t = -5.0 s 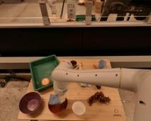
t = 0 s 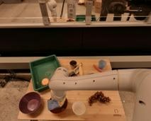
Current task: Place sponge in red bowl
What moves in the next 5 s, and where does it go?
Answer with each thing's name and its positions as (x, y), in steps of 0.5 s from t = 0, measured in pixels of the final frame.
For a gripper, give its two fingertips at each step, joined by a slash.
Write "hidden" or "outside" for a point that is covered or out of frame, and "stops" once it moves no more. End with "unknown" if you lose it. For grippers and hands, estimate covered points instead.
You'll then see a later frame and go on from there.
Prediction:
robot's right gripper: (61, 105)/(52, 98) (61, 104)/(53, 98) (60, 104)/(52, 99) (61, 104)/(51, 98) (60, 103)/(52, 98) (60, 103)/(52, 98) (60, 103)/(51, 98) (59, 102)/(51, 98) (60, 102)/(51, 98) (58, 101)/(51, 98) (64, 102)/(48, 95)

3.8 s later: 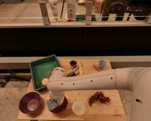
blue sponge: (53, 104) (53, 104) (54, 103) (56, 103) (58, 104) stops
robot's right gripper: (60, 102)/(51, 98) (58, 101)/(52, 98) (61, 102)/(49, 96) (66, 101)/(49, 93) stops

